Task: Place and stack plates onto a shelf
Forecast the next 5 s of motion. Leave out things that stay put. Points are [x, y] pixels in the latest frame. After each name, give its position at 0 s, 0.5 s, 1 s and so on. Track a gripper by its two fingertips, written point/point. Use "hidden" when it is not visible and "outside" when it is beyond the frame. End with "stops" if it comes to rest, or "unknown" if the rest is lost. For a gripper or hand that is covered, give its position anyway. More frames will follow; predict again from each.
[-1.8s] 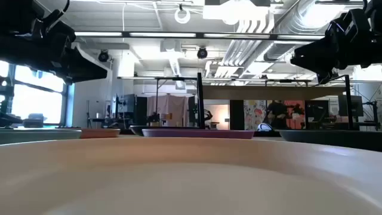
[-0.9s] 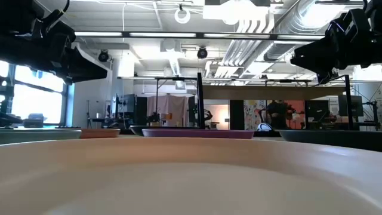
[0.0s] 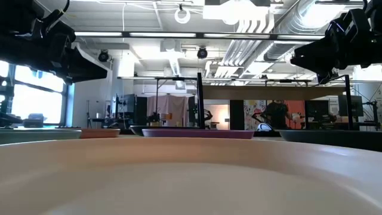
robot's left gripper: [107, 76]/[108, 73] [107, 76]/[108, 73] [107, 76]/[108, 71] [109, 68]/[110, 62] [108, 54]/[109, 47] [102, 47]/[104, 40] [98, 1]/outside outside [120, 5]/outside [121, 12]/[125, 7] [122, 16]/[125, 10]
robot's right gripper: [294, 54]/[291, 62] [294, 54]/[291, 62] [294, 54]/[291, 62] [294, 54]/[291, 62] [294, 53]/[291, 62] [293, 44]/[290, 53] outside outside [270, 27]/[272, 39] [277, 61]/[282, 73] [292, 106]/[298, 112]

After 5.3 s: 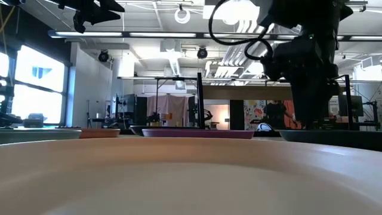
large black plate: [337, 139] [337, 139] [336, 137] [330, 126] [323, 99] [313, 68] [284, 46] [278, 51] [275, 59] [280, 61] [291, 72]
robot's left gripper: [122, 16]/[125, 11] [122, 16]/[125, 11] [122, 16]/[125, 11] [122, 16]/[125, 11] [122, 16]/[125, 11] [124, 22]/[128, 17] [126, 27]/[130, 23] stops
robot's right gripper: [300, 124]/[306, 127] [312, 145]/[317, 145] [317, 146]/[319, 146] [314, 124]/[314, 124] [302, 92]/[302, 92] [286, 40]/[286, 40] [268, 33]/[269, 33] [265, 48]/[265, 48] [268, 55]/[268, 55] [272, 57]/[272, 57] [287, 66]/[287, 66]

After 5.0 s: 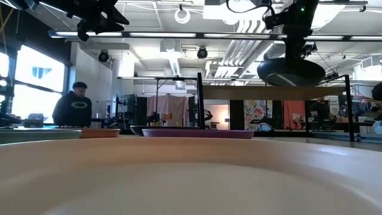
large black plate: [291, 73] [295, 78] [295, 79] stops
robot's left gripper: [125, 28]/[130, 24] [125, 28]/[130, 23] [125, 29]/[130, 25] [125, 29]/[130, 25] [129, 27]/[133, 23] [145, 16]/[148, 12] [159, 54]/[161, 54] [164, 91]/[163, 93] [161, 115]/[159, 118] [155, 129]/[154, 133] [154, 130]/[153, 133]
robot's right gripper: [287, 67]/[287, 67] [291, 75]/[291, 75] [290, 77]/[290, 77] [290, 77]/[290, 77] [283, 70]/[285, 70] [264, 35]/[267, 36] stops

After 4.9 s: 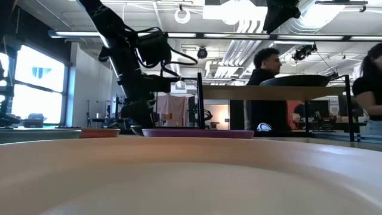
shallow black plate: [165, 131] [164, 131] [161, 130] [156, 118] [155, 97] [164, 61] [175, 26] [180, 22] [181, 30] [187, 33] [191, 34]
robot's left gripper: [155, 130]/[154, 133] [154, 132]/[153, 135] [154, 135]/[154, 135] [156, 118]/[156, 118] [151, 97]/[151, 97] [148, 62]/[148, 62] [165, 35]/[165, 35] [168, 34]/[168, 34] [170, 42]/[170, 42] [175, 50]/[175, 50] [181, 44]/[181, 44]
robot's right gripper: [265, 31]/[268, 34] [265, 31]/[268, 34] [265, 32]/[268, 34] [265, 32]/[268, 34] [266, 32]/[270, 35] [260, 29]/[266, 33] [248, 21]/[254, 26] [232, 10]/[238, 16] [217, 19]/[223, 25] [216, 28]/[222, 33] [217, 31]/[221, 34]

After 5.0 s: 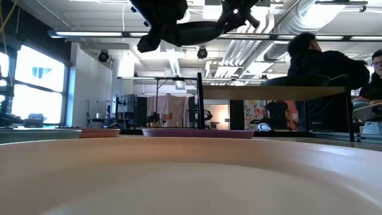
shallow black plate: [192, 33] [193, 32] [194, 30] [220, 32] [252, 34] [280, 38] [292, 53] [294, 66] [294, 73] stops
robot's left gripper: [181, 44]/[181, 44] [182, 44]/[182, 44] [183, 42]/[183, 46] [184, 36]/[184, 40] [179, 35]/[181, 39] [167, 41]/[167, 46] [164, 49]/[164, 53] [162, 52]/[162, 56] [163, 56]/[163, 60] stops
robot's right gripper: [217, 31]/[221, 34] [218, 32]/[218, 32] [219, 33]/[219, 33] [241, 31]/[241, 31] [276, 28]/[276, 28] [313, 27]/[313, 27] [325, 49]/[325, 49] [326, 68]/[326, 68] [322, 74]/[322, 74] stops

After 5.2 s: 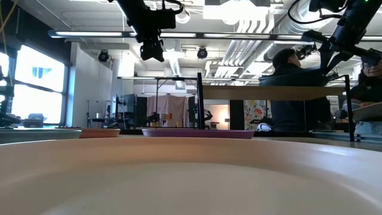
robot's right gripper: [322, 75]/[322, 75] [322, 74]/[322, 74] [320, 75]/[320, 75] [320, 74]/[320, 74] [322, 75]/[322, 75] [323, 75]/[323, 75] [323, 75]/[323, 75] [320, 73]/[326, 76] [312, 69]/[319, 73] [317, 71]/[324, 74] [301, 62]/[307, 66]

